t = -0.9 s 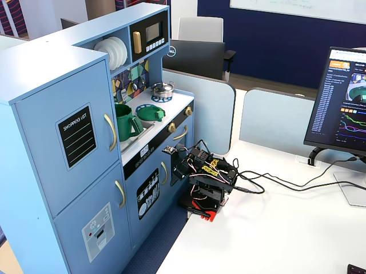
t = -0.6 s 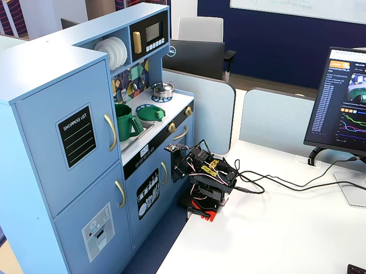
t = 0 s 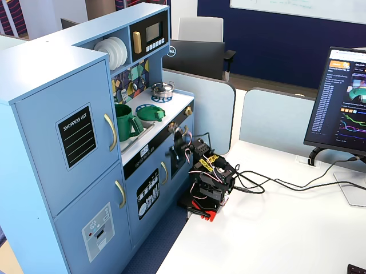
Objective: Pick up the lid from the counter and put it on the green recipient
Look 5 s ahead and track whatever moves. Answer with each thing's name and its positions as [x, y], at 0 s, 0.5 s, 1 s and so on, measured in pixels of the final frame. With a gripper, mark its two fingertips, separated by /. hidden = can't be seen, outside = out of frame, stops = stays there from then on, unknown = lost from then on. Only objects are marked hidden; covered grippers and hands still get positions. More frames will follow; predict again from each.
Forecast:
green lid: [151, 113] [151, 113] [151, 113] [151, 113] [143, 105] [133, 95] [121, 97] [119, 100] [119, 107] stops
black robot gripper: [165, 155]/[170, 151] [155, 130]/[165, 127] [151, 121]/[164, 117] [148, 117]/[159, 113] [143, 107]/[151, 103] [137, 96]/[144, 92] [125, 97]/[131, 94] [123, 100]/[129, 96] [123, 107]/[129, 102] [125, 108]/[131, 102] [130, 105]/[138, 98]

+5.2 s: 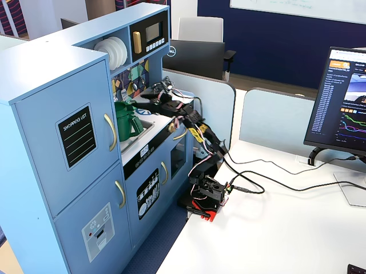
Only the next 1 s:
black robot gripper: [132, 104]/[140, 96] [160, 159]/[164, 154] [173, 184]/[174, 183]

